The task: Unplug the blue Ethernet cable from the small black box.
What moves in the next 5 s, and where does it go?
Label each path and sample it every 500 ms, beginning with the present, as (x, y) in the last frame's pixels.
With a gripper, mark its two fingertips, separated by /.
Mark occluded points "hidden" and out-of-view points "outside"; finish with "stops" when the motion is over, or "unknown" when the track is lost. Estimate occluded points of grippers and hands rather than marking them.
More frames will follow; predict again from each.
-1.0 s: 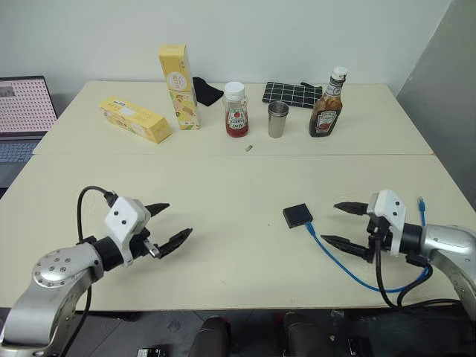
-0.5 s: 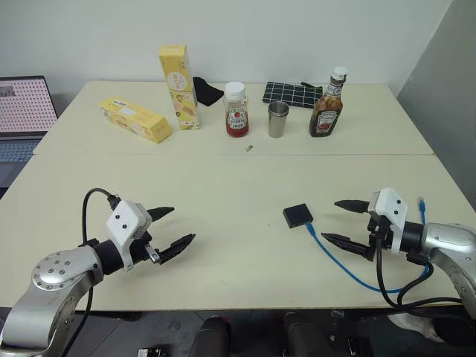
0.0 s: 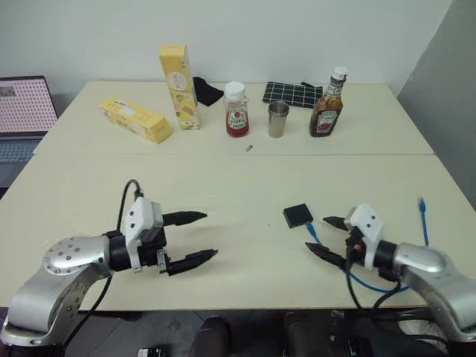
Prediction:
small black box: (297, 216) (297, 216) (290, 206) (245, 209) (232, 213) (230, 213) (234, 216) (234, 221) (234, 222) (229, 229) (210, 238)
blue Ethernet cable: (382, 289) (382, 289) (385, 275) (351, 232) (341, 223) (340, 223) (343, 225) (344, 225) (344, 228) (346, 233) (356, 240)
left gripper: (207, 215)/(218, 251) (223, 222)/(227, 262) (216, 222)/(223, 254) (225, 208)/(237, 228) (227, 206)/(233, 215) (228, 207)/(231, 211) (234, 210)/(237, 215) (236, 217)/(237, 221) (235, 219)/(237, 222) (230, 226)/(231, 230) (211, 234)/(212, 239)
right gripper: (322, 219)/(305, 243) (321, 222)/(306, 233) (309, 209)/(305, 213) (262, 197)/(262, 202) (248, 195)/(249, 202) (248, 195)/(249, 203) (265, 197)/(265, 222) (253, 202)/(249, 219) (250, 209)/(248, 222) (254, 214)/(253, 220) (273, 201)/(270, 207)

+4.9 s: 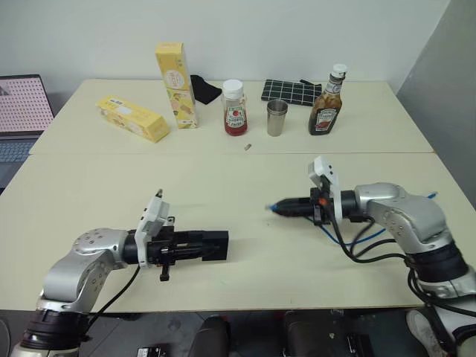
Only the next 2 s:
small black box: (215, 245) (189, 209) (158, 182) (141, 188) (146, 199)
blue Ethernet cable: (356, 242) (358, 234) (361, 229) (364, 231) (361, 229)
left gripper: (216, 242)/(217, 246) (189, 205)/(192, 209) (157, 176)/(163, 180) (138, 182)/(152, 185) (117, 216)/(141, 217)
right gripper: (272, 206)/(271, 210) (274, 182)/(267, 198) (257, 165)/(244, 193) (230, 168)/(217, 197) (239, 186)/(225, 213)

